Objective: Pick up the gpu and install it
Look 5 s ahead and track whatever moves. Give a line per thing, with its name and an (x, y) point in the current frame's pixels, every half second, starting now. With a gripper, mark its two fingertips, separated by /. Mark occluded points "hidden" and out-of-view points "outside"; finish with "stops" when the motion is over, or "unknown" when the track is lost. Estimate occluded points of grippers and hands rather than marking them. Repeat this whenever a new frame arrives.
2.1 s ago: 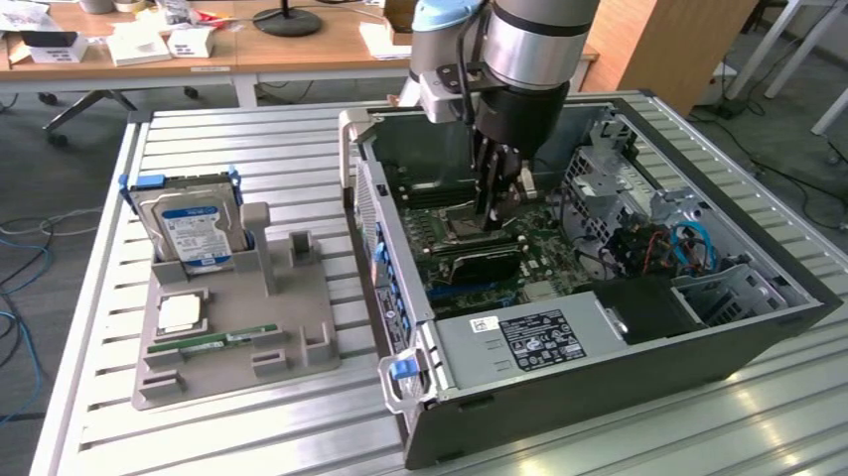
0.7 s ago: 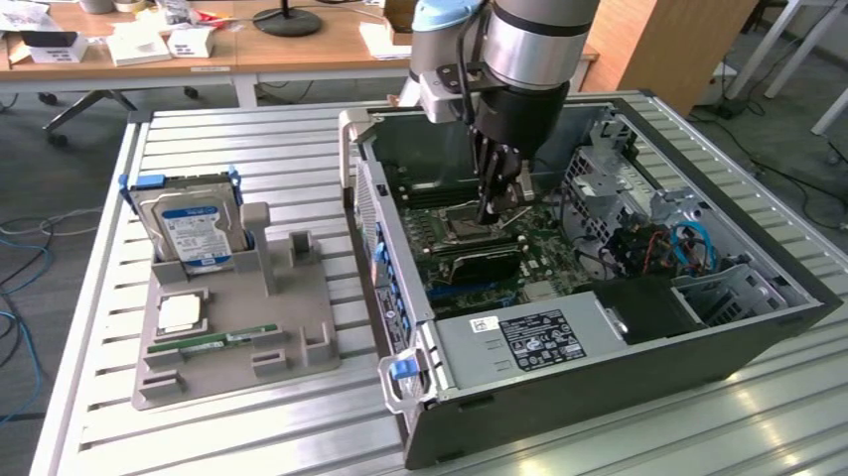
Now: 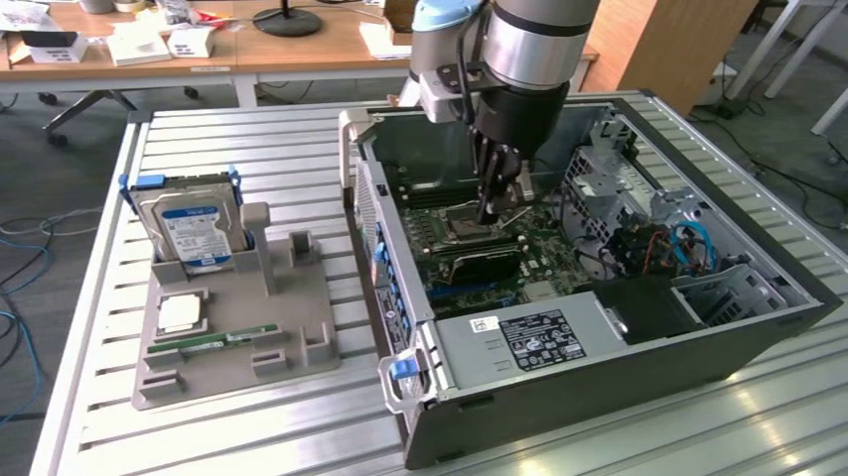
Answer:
gripper: (485, 218)/(486, 218) (483, 218)/(483, 219) (482, 220)/(482, 220) (480, 221)/(480, 221) (478, 222)/(478, 223) (478, 222)/(478, 223) (477, 224)/(478, 224) (476, 229)/(476, 229) (474, 234)/(475, 235) stops

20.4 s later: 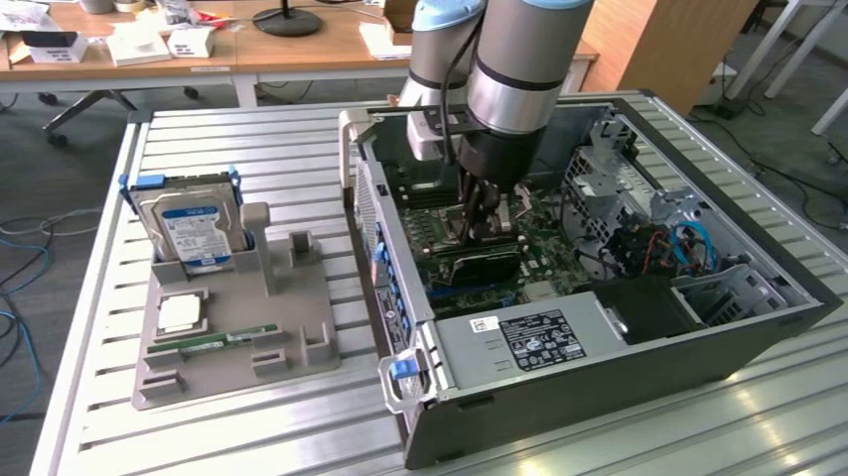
gripper: (469, 240)/(469, 240) (470, 238)/(470, 238) (471, 235)/(471, 235) (471, 232)/(471, 232) (472, 230)/(472, 230) (472, 229)/(472, 229) (472, 229)/(472, 229) (466, 230)/(466, 230) (456, 232)/(456, 232) (446, 233)/(446, 234) (437, 235)/(437, 235)

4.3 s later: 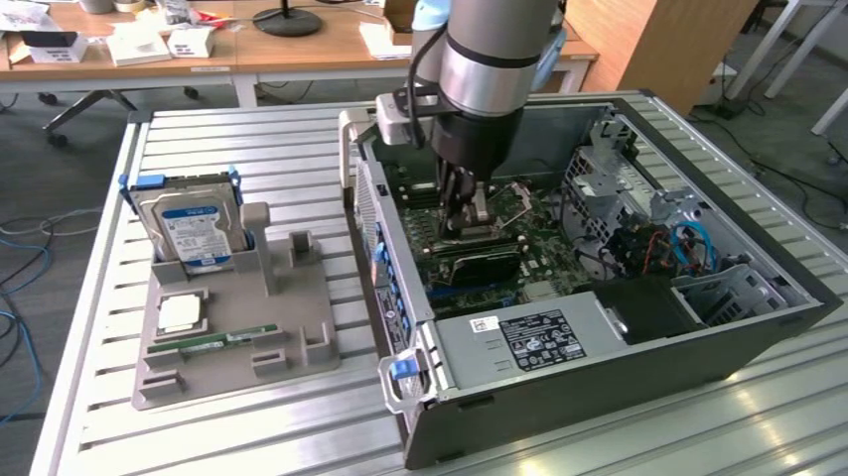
gripper: (450, 233)/(450, 233) (441, 234)/(441, 235) (432, 237)/(432, 237) (427, 238)/(427, 239) (423, 239)/(423, 240) (423, 239)/(423, 240) (420, 240)/(421, 240) stops

